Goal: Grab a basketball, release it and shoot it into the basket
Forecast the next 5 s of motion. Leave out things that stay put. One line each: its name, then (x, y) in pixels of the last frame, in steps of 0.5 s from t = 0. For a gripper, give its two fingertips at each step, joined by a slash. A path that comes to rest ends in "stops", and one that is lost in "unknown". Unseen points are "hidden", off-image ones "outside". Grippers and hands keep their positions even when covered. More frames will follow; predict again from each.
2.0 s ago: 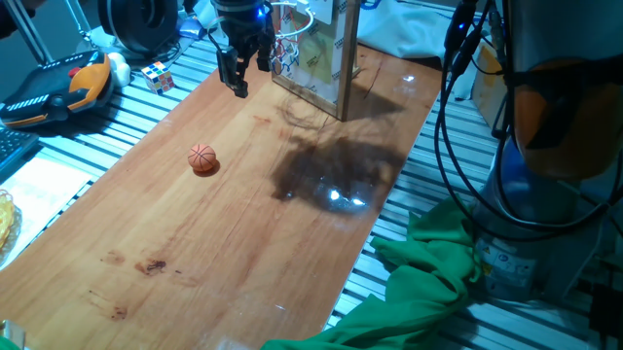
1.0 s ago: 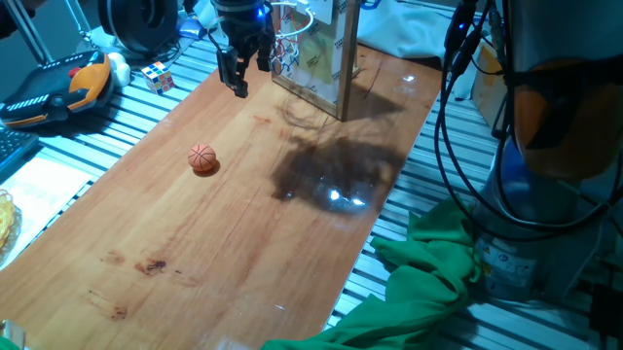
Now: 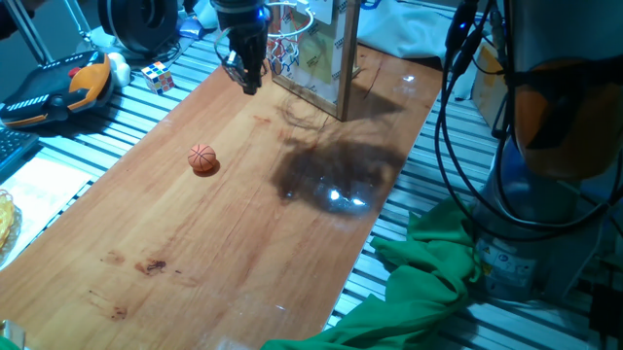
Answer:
gripper: (251, 92)/(255, 86) (249, 92)/(249, 92) (239, 105)/(239, 105) (230, 115)/(230, 115) (223, 120)/(223, 120) (215, 119)/(216, 119) (214, 125)/(214, 125) (213, 130)/(214, 130) (213, 136)/(213, 136) stops

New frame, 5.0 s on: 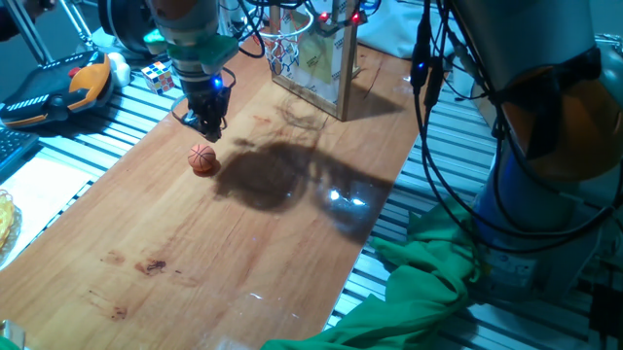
gripper: (213, 137)/(213, 137) (207, 140)/(211, 137) (195, 146)/(210, 133) (184, 154)/(211, 131) (183, 162)/(209, 139) (183, 165)/(209, 142) (183, 168)/(210, 145) (185, 169)/(211, 147) (186, 171)/(212, 148) (191, 168)/(208, 153) (190, 160)/(207, 145)

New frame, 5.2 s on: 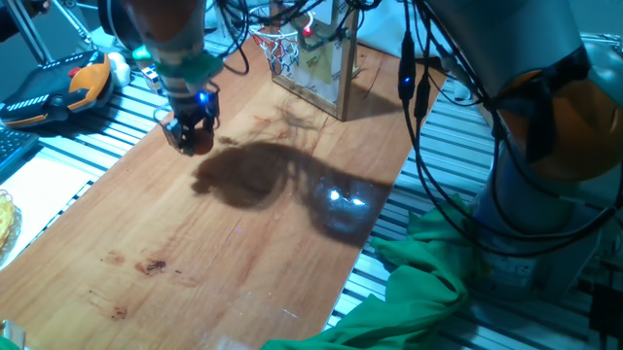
small orange basketball: (200, 141) (205, 117) (211, 101) (214, 97) (214, 97) (215, 88) (221, 61) (228, 45) (235, 32) (243, 19) (247, 15)
gripper: (190, 151)/(207, 136) (194, 128)/(213, 113) (201, 112)/(220, 98) (203, 108)/(223, 95) (203, 108)/(223, 95) (204, 101)/(226, 88) (208, 72)/(232, 61) (214, 53)/(239, 43) (221, 41)/(245, 31) (229, 31)/(253, 20) (239, 24)/(262, 13)

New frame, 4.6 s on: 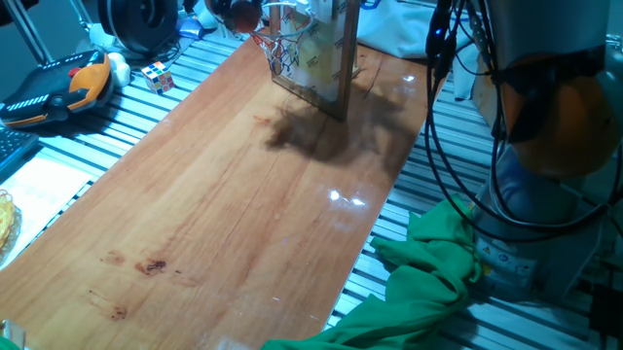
small orange basketball: (244, 17) (247, 15) (249, 14) (251, 12) (259, 5) (266, 0) (269, 0) (271, 0) (271, 0) (271, 0) (273, 20)
gripper: (231, 30)/(254, 19) (239, 24)/(262, 13) (237, 25)/(260, 15) (237, 25)/(260, 15) (247, 10)/outside (255, 3)/outside (259, 2)/outside stops

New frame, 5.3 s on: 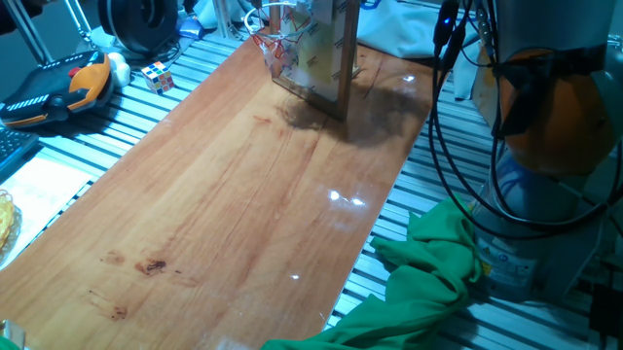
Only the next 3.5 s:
small orange basketball: (277, 51) (274, 63) (254, 78) (236, 107) (226, 139) (217, 162) (226, 167) (237, 157)
gripper: (258, 6)/outside (258, 7)/outside (257, 7)/outside (256, 8)/(271, 1) (260, 17)/(261, 17) (257, 26)/(257, 26) (259, 39)/(259, 39) (261, 45)/(261, 45)

